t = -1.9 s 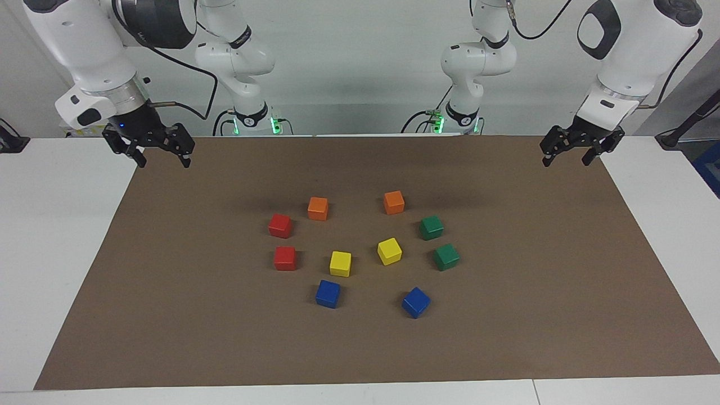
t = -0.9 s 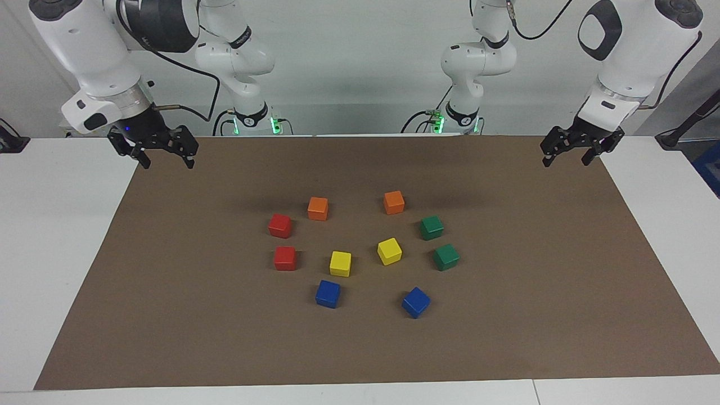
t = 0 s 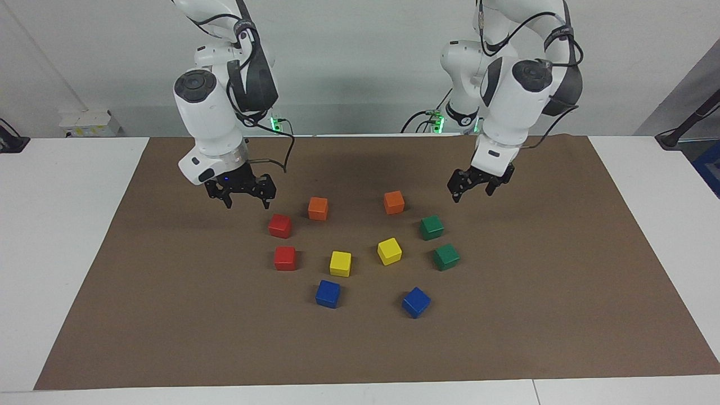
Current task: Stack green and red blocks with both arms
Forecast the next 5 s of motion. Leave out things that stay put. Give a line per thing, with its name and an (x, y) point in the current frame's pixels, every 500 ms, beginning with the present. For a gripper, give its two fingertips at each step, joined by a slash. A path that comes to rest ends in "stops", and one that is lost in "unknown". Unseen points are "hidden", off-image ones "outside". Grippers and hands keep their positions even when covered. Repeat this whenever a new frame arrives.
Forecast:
red block: (280, 226) (280, 226) (280, 226) (280, 226) (280, 226) (280, 226) (280, 226) (275, 227) (237, 229) (185, 232) (192, 235)
green block: (431, 227) (431, 227) (431, 227) (431, 227) (431, 227) (431, 228) (433, 230) (465, 230) (562, 219) (561, 227) (558, 230)
robot's left gripper: (458, 201)/(488, 194) (437, 226)/(464, 218) (426, 236)/(452, 225) (421, 236)/(445, 226) (416, 235)/(440, 223) (417, 236)/(438, 226) (421, 236)/(435, 229) (484, 232)/(499, 228) (554, 220)/(571, 219) (550, 229)/(567, 228) (548, 233)/(564, 233)
robot's right gripper: (231, 206)/(266, 207) (252, 218)/(285, 219) (261, 220)/(291, 224) (258, 214)/(287, 219) (259, 215)/(288, 220) (261, 217)/(290, 222) (262, 219)/(290, 224) (272, 223)/(289, 226) (224, 226)/(243, 226) (177, 229)/(197, 227) (186, 232)/(204, 230)

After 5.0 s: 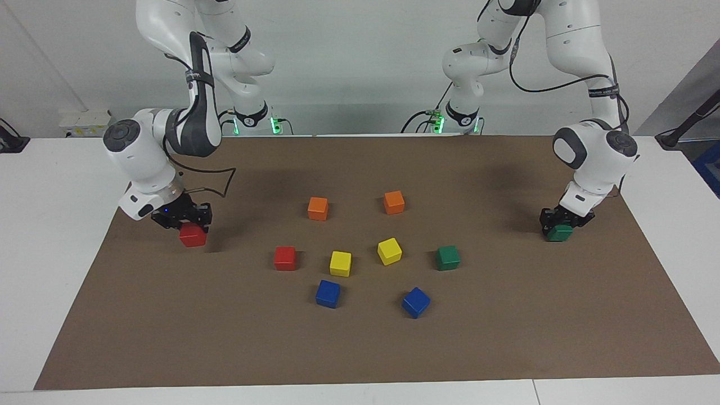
green block: (447, 258) (447, 258) (447, 258) (447, 258) (447, 258) (447, 258) (447, 258) (448, 259) (467, 257) (525, 243) (568, 230)
robot's left gripper: (548, 233)/(564, 233) (547, 234)/(564, 233) (549, 232)/(578, 231) (523, 240)/(552, 234) (465, 252)/(495, 247) (445, 260)/(476, 257) (433, 262)/(464, 259) (437, 264)/(456, 262) (446, 265)/(463, 262) (517, 245)/(535, 241) (563, 228)/(582, 228)
robot's right gripper: (186, 232)/(205, 231) (189, 236)/(208, 234) (186, 239)/(203, 237) (187, 240)/(204, 239) (179, 239)/(210, 237) (171, 235)/(205, 232) (215, 226)/(252, 225) (244, 235)/(279, 234) (268, 248)/(301, 248) (266, 257)/(299, 258) (266, 259)/(298, 260)

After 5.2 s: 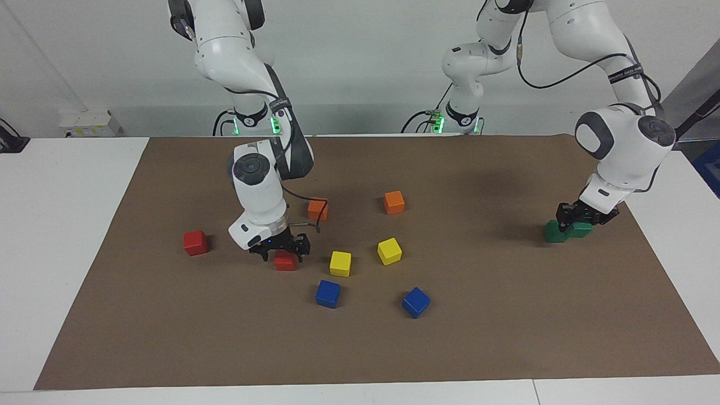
red block: (286, 259) (286, 259) (285, 259) (227, 243) (185, 230) stops
robot's left gripper: (564, 229)/(583, 229) (562, 226)/(579, 225) (558, 227)/(576, 226) (556, 228)/(574, 227) (556, 228)/(574, 228) (551, 226)/(578, 226) (555, 224)/(586, 225) (578, 208)/(612, 206) (568, 173)/(604, 171) (557, 153)/(591, 150) (551, 154)/(586, 151)
robot's right gripper: (267, 260)/(299, 261) (270, 260)/(298, 261) (273, 262)/(291, 262) (204, 242)/(225, 240) (172, 231)/(192, 229) stops

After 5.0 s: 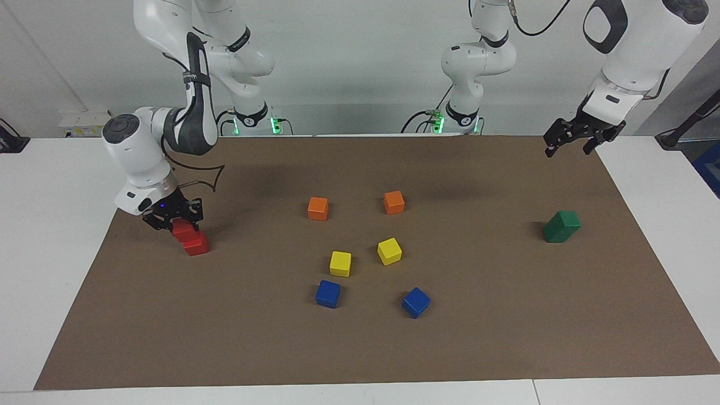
robot's right gripper: (176, 234)/(195, 229) (182, 235)/(201, 231) (181, 235)/(201, 231) (180, 235)/(200, 231) (180, 235)/(200, 231) (175, 235)/(203, 230) (170, 236)/(204, 230) (174, 213)/(211, 209) (166, 182)/(206, 177) (150, 155)/(193, 150) (146, 155)/(190, 151)

